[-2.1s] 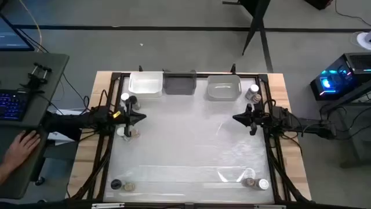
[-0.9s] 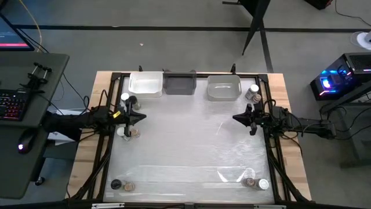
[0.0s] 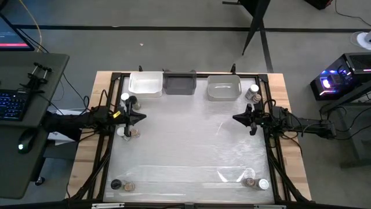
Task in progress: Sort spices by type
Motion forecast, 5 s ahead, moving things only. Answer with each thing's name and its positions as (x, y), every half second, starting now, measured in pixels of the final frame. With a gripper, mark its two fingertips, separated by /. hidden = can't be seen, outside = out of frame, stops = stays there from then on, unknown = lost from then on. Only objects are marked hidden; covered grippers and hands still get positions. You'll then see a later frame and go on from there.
black-capped green spice jar: (134, 103) (134, 103) (134, 103) (134, 103) (134, 103) (134, 103) (134, 103) (134, 101) (134, 100) (134, 94) (135, 87)
robot's left gripper: (147, 116)/(147, 116) (144, 113)/(144, 113) (147, 88)/(147, 88) (127, 87)/(127, 87) (136, 89)/(136, 89) (131, 93)/(136, 100) (131, 95)/(132, 104) (131, 100)/(131, 109) (130, 101)/(131, 106) (132, 73)/(136, 78) (132, 77)/(136, 81)

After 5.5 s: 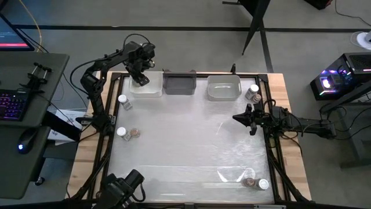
robot's left gripper: (132, 77)/(137, 82) (134, 68)/(139, 74) (167, 73)/(170, 78) (190, 101)/(188, 110) (185, 107)/(183, 117) (158, 128)/(156, 135) (138, 135)/(135, 144) (126, 171)/(124, 181) (115, 181)/(115, 191) stops
robot's right gripper: (233, 117)/(233, 117) (232, 117)/(232, 117) (233, 117)/(233, 117) (233, 114)/(233, 114) (239, 99)/(239, 99) (240, 100)/(240, 100) (231, 96)/(231, 96) (200, 119)/(201, 115) (199, 128)/(199, 123) stops

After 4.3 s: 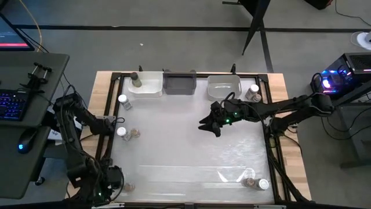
small brown spice jar: (129, 186) (129, 186) (129, 186) (129, 186) (129, 186) (129, 186) (129, 186) (133, 188) (138, 190) hidden hidden
robot's left gripper: (114, 180)/(114, 191) (116, 177)/(115, 187) (115, 180)/(114, 190) (114, 179)/(114, 193) (116, 177)/(117, 192) (118, 179)/(119, 194) (116, 177)/(118, 189) (127, 152)/(129, 158) (134, 84)/(139, 88) (143, 71)/(148, 74) (141, 74)/(147, 76)
robot's right gripper: (198, 128)/(199, 123) (198, 128)/(199, 123) (198, 127)/(199, 122) (198, 126)/(199, 121) (198, 126)/(199, 122) (199, 127)/(200, 122) (199, 127)/(200, 122) (199, 128)/(199, 123) (199, 126)/(200, 121) (198, 112)/(201, 110) (198, 110)/(201, 107)

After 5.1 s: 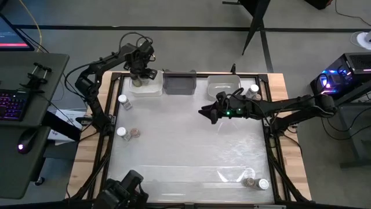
robot's left gripper: (140, 76)/(146, 78) (142, 75)/(148, 76) (141, 75)/(150, 77) (145, 62)/(153, 64) (152, 65)/(156, 67) (152, 64)/(152, 64) (146, 67)/(146, 67) (145, 65)/(145, 65) (147, 65)/(147, 65) (145, 69)/(145, 69) (145, 70)/(145, 70)

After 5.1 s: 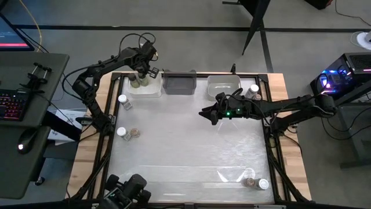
white-capped spice jar: (252, 92) (252, 92) (252, 92) (252, 92) (252, 92) (252, 92) (252, 92) (252, 92) (253, 93) (254, 94) (253, 84)
robot's left gripper: (145, 70)/(145, 70) (144, 73)/(144, 73) (144, 67)/(144, 67) (167, 92)/(167, 92) (170, 106)/(170, 106) (171, 107)/(171, 107) (171, 107)/(171, 107) (171, 109)/(171, 109) (170, 111)/(170, 111) (170, 111)/(170, 111) (170, 108)/(170, 108)
robot's right gripper: (199, 113)/(202, 110) (199, 113)/(202, 110) (199, 113)/(202, 110) (205, 98)/(208, 95) (243, 84)/(250, 82) (249, 87)/(256, 84) (246, 83)/(257, 84) (251, 83)/(260, 88) (252, 89)/(260, 94) (253, 90)/(260, 95) (250, 86)/(257, 88)

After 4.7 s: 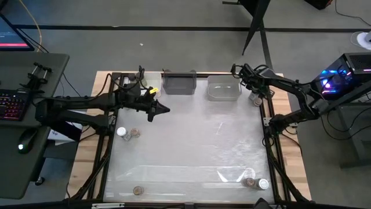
white-capped spice jar: (254, 93) (252, 77) (238, 78) (232, 82) stops
robot's left gripper: (170, 110)/(170, 110) (169, 101)/(169, 101) (167, 95)/(167, 95) stops
robot's right gripper: (254, 89)/(259, 93) (249, 74)/(256, 76) (232, 76)/(239, 76) (227, 80)/(234, 80) (227, 81)/(234, 80) (228, 83)/(236, 82) (230, 81)/(238, 80) (231, 79)/(240, 79) (230, 77)/(239, 76) (234, 87)/(235, 87) (235, 88)/(235, 88)

